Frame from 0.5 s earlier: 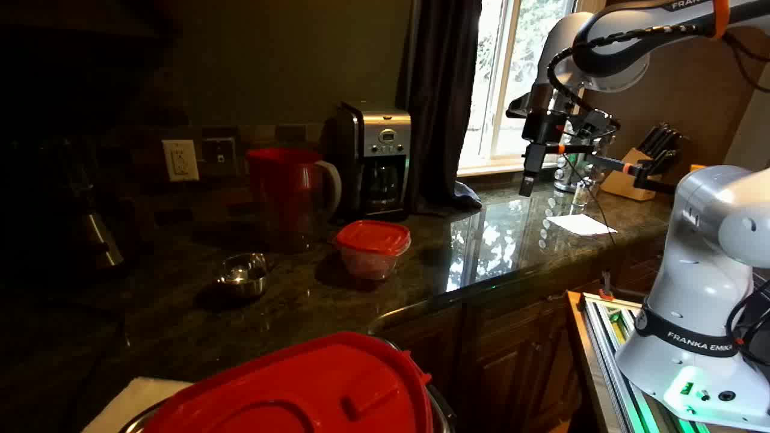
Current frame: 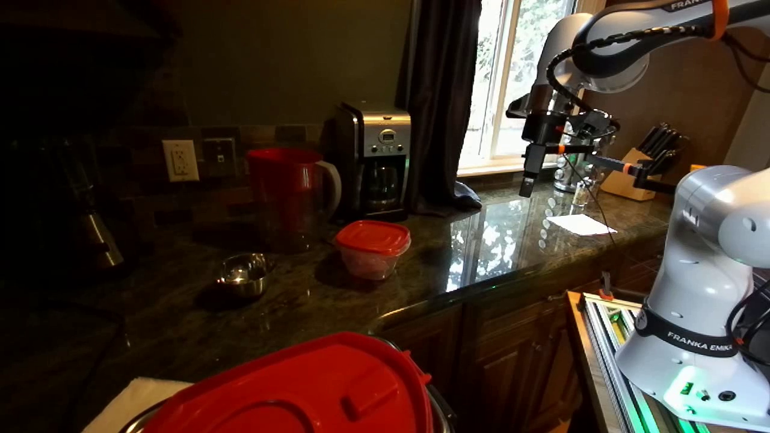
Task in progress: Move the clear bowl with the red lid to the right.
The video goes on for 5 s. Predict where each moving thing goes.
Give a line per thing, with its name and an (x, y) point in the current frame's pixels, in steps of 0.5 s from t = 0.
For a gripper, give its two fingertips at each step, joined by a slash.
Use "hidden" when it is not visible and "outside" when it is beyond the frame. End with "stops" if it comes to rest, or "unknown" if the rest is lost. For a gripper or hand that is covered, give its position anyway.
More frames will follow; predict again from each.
gripper: (523, 195)/(523, 197) (523, 195)/(523, 197) (523, 195)/(523, 197) (496, 184)/(491, 180) (457, 178)/(443, 167) (454, 180)/(440, 166) (439, 203)/(425, 185) (422, 204)/(409, 183) (416, 228)/(402, 210) (411, 242)/(398, 223) (405, 240)/(394, 221)

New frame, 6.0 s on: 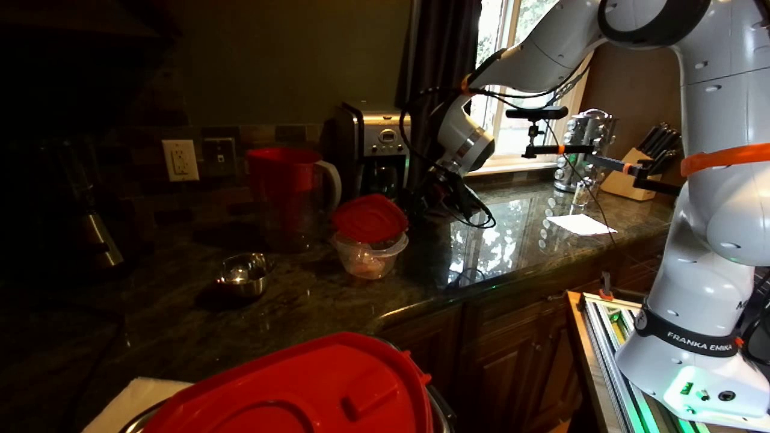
clear plastic bowl: (369, 253) (367, 249) (372, 238) (388, 220) (404, 207) (418, 202) (428, 204) (434, 208) (434, 213) stops
small red lid: (369, 219) (374, 210) (373, 218) (389, 202) (405, 190) (417, 186) (424, 189) (428, 193) (428, 198) stops
gripper: (396, 235)/(393, 230) (395, 233)/(393, 230) (400, 225)/(398, 221) (416, 210)/(415, 206) (434, 198)/(433, 193) (448, 201)/(447, 196) (459, 203)/(457, 198) (460, 205)/(458, 201) (461, 211)/(459, 207) (468, 209)/(459, 192) (459, 191)/(447, 168)

